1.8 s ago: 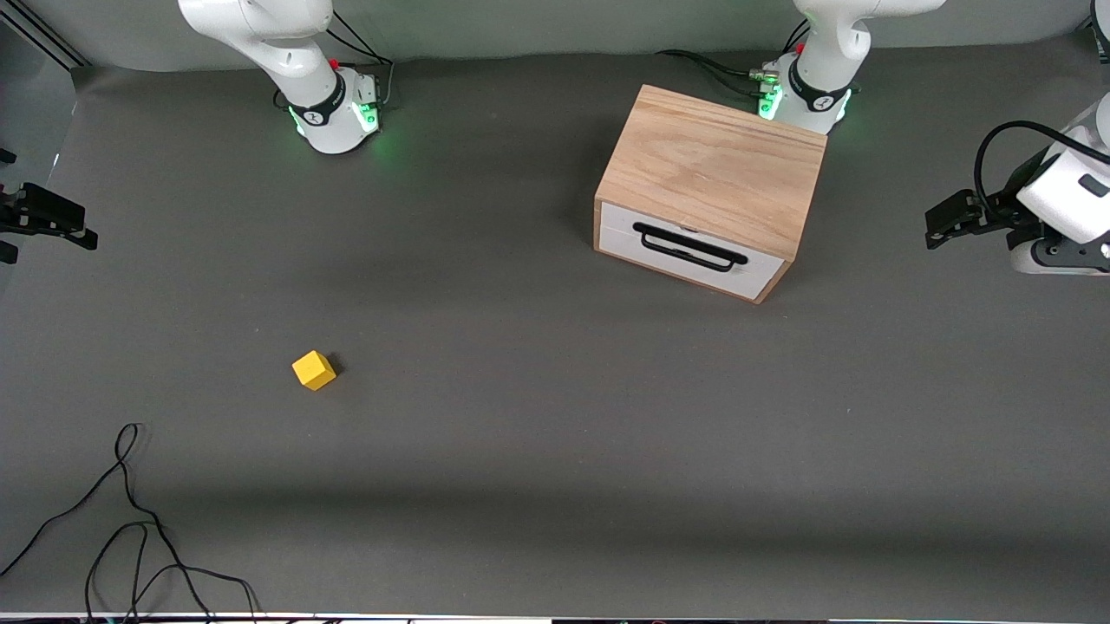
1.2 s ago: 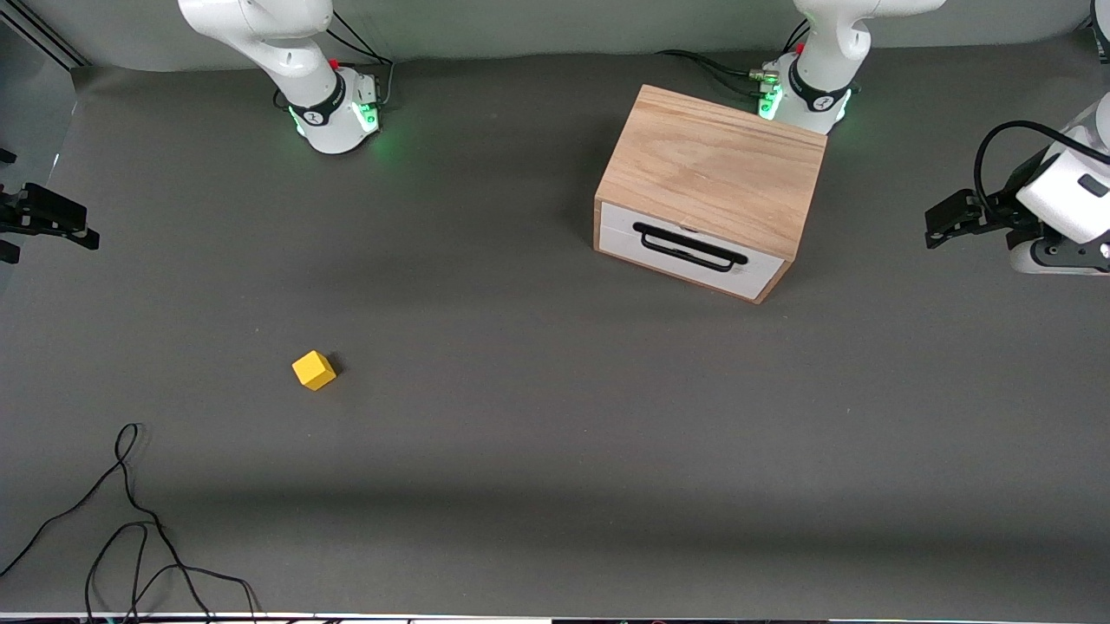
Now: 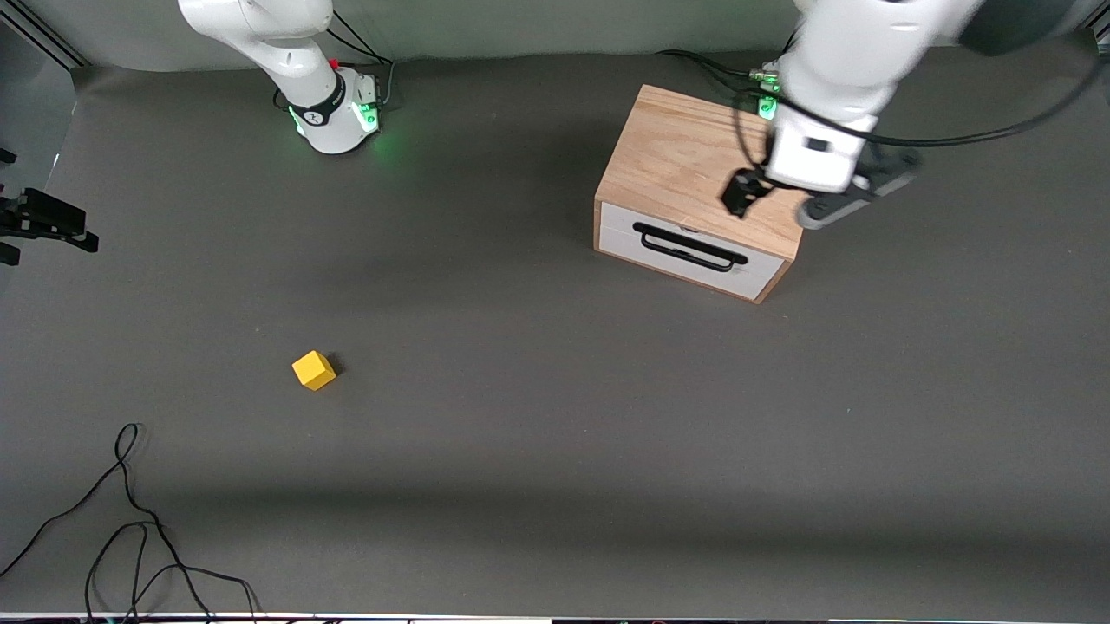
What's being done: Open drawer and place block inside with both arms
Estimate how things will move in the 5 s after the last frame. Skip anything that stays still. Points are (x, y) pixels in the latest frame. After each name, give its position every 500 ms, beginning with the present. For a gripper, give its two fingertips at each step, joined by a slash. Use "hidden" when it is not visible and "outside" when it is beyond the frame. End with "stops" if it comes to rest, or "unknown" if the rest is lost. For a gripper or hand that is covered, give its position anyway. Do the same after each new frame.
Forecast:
white-fronted wooden drawer: (708, 201) (708, 201) (708, 201) (708, 201) (708, 201) (708, 201) (708, 201) (706, 206) (700, 222) (694, 240) (689, 251)
robot's left gripper: (738, 213)/(796, 181) (675, 213)/(705, 161) (673, 247)/(696, 193) (672, 285)/(695, 235) (667, 297)/(689, 250) (665, 297)/(686, 252) (666, 298)/(687, 254) (664, 304)/(685, 260) (659, 321)/(680, 277) (651, 345)/(672, 300) (642, 354)/(664, 310)
robot's right gripper: (22, 258)/(94, 246) (28, 262)/(100, 250) (28, 262)/(100, 250) (29, 261)/(100, 249) (93, 306)/(155, 295) (169, 338)/(224, 328) (227, 364)/(276, 359) (277, 370)/(324, 363) (301, 378)/(347, 363) (274, 381)/(316, 360) (282, 376)/(323, 355)

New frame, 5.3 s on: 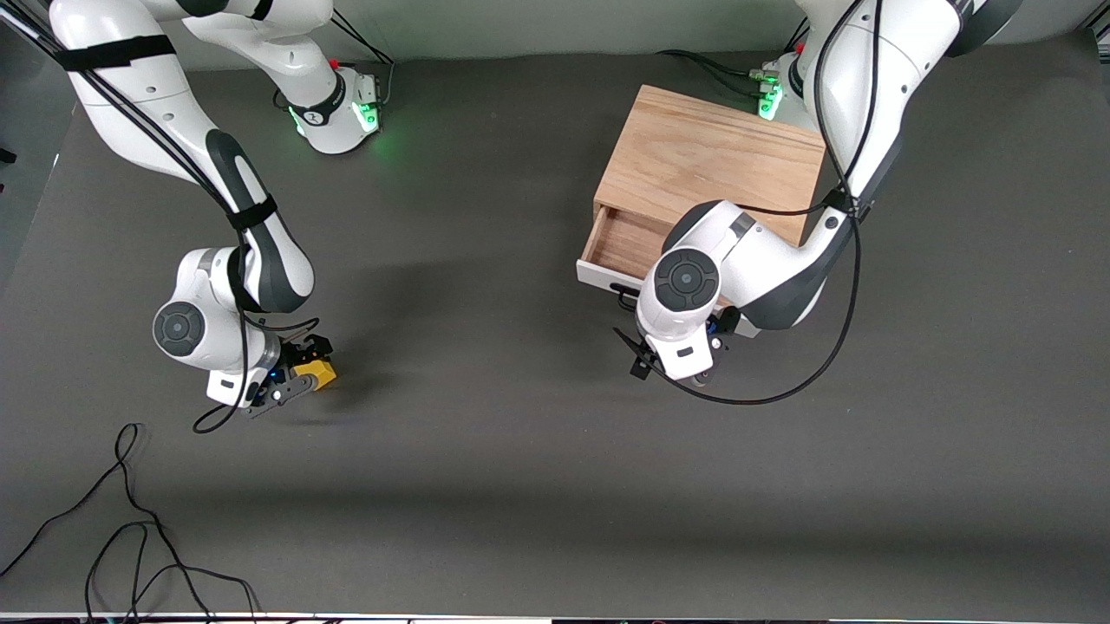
yellow block: (314, 369) (303, 368) (253, 350) (178, 300) (136, 268) (159, 272) (182, 276) (276, 283) (394, 292) (512, 300) (588, 272)
white-fronted wooden drawer: (687, 257) (683, 272) (680, 280) (678, 286) stops
robot's left gripper: (643, 363)/(664, 318) (640, 384)/(661, 339) (638, 386)/(659, 342) (631, 395)/(652, 351) (636, 408)/(657, 361) (717, 356)/(751, 308) (846, 286)/(903, 250) (896, 257)/(964, 242) (918, 248)/(989, 241) (936, 247)/(1008, 244) (923, 248)/(996, 248)
robot's right gripper: (284, 378)/(323, 358) (302, 375)/(325, 365) (243, 348)/(269, 338) (155, 282)/(184, 270) (124, 267)/(157, 258) (129, 270)/(162, 263) (160, 271)/(195, 265) (273, 281)/(308, 281) (373, 292)/(407, 298) (497, 283)/(528, 295) (588, 263)/(618, 276)

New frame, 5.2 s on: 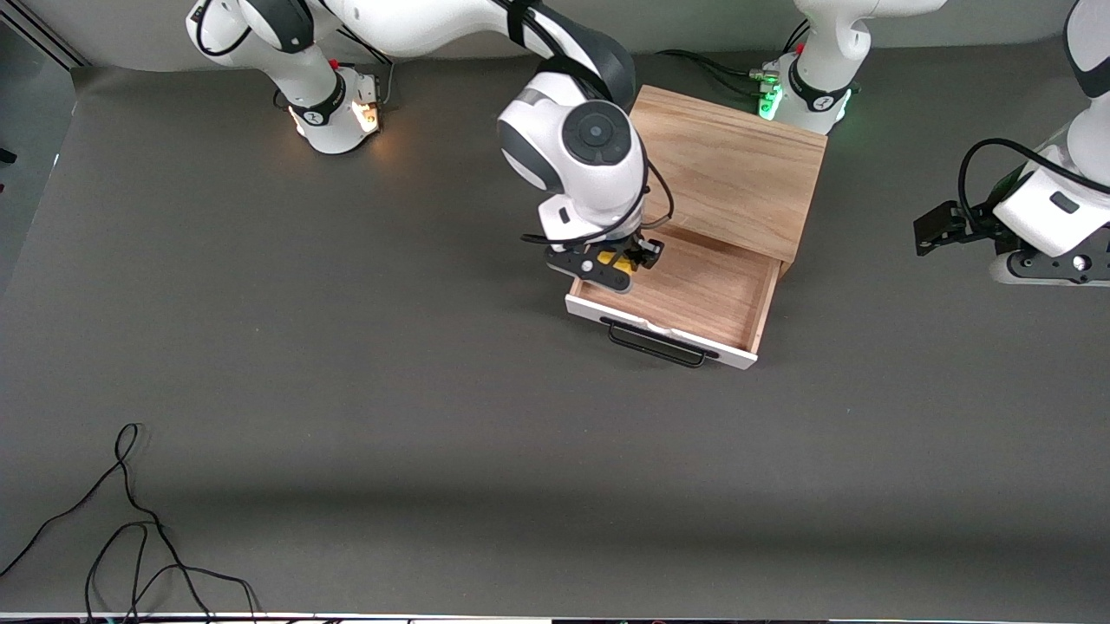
robot's right gripper: (604, 255)/(632, 266) (611, 261)/(637, 271) (606, 261)/(642, 275) (595, 244)/(644, 262) (483, 206)/(545, 223) (262, 205)/(332, 209) (161, 238)/(229, 238) (180, 248)/(248, 247) (182, 246)/(249, 245) (171, 248)/(236, 246) (140, 242)/(203, 242)

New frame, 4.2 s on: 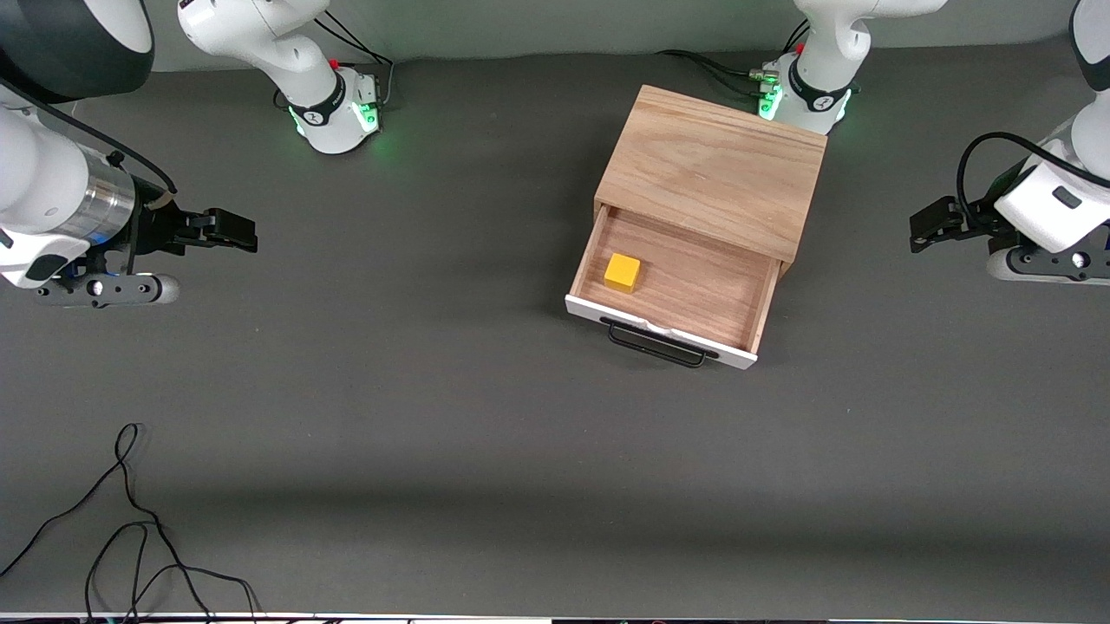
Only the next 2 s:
robot's right gripper: (185, 247)/(252, 245) (160, 247)/(224, 245) (136, 241)/(198, 240) (117, 235)/(179, 234) (94, 232)/(158, 232)

